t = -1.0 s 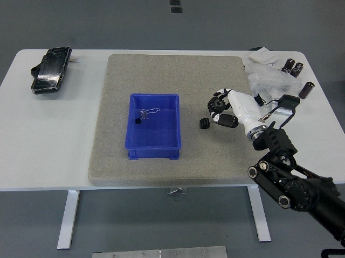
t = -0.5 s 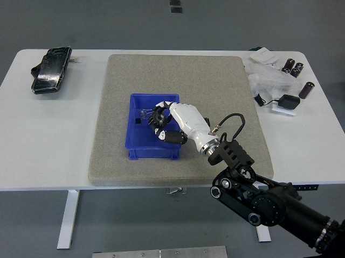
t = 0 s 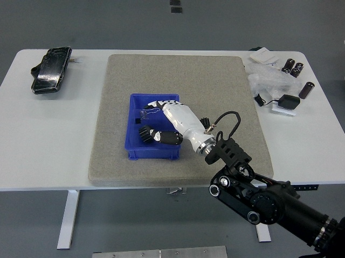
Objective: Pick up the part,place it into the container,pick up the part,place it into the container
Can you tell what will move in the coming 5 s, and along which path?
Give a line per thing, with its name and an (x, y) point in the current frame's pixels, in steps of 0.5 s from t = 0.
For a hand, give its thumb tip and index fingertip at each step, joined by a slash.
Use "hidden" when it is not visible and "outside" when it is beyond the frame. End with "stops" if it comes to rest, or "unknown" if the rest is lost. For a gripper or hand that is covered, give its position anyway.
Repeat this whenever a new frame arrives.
large black gear: (146, 134) (155, 120) stops
small black gear: (204, 123) (204, 123) (204, 123) (202, 120) (191, 105) (161, 112) (151, 140) (146, 147) stops
white and black robot hand: (149, 130)/(145, 108) (184, 106)/(190, 81) (202, 126)/(206, 104) (202, 126)/(200, 109) (192, 111)/(187, 96) (163, 115)/(156, 97) (160, 121)/(161, 87) (195, 94)/(211, 61) (281, 81)/(284, 70) (309, 79)/(313, 72) (310, 89)/(306, 78)

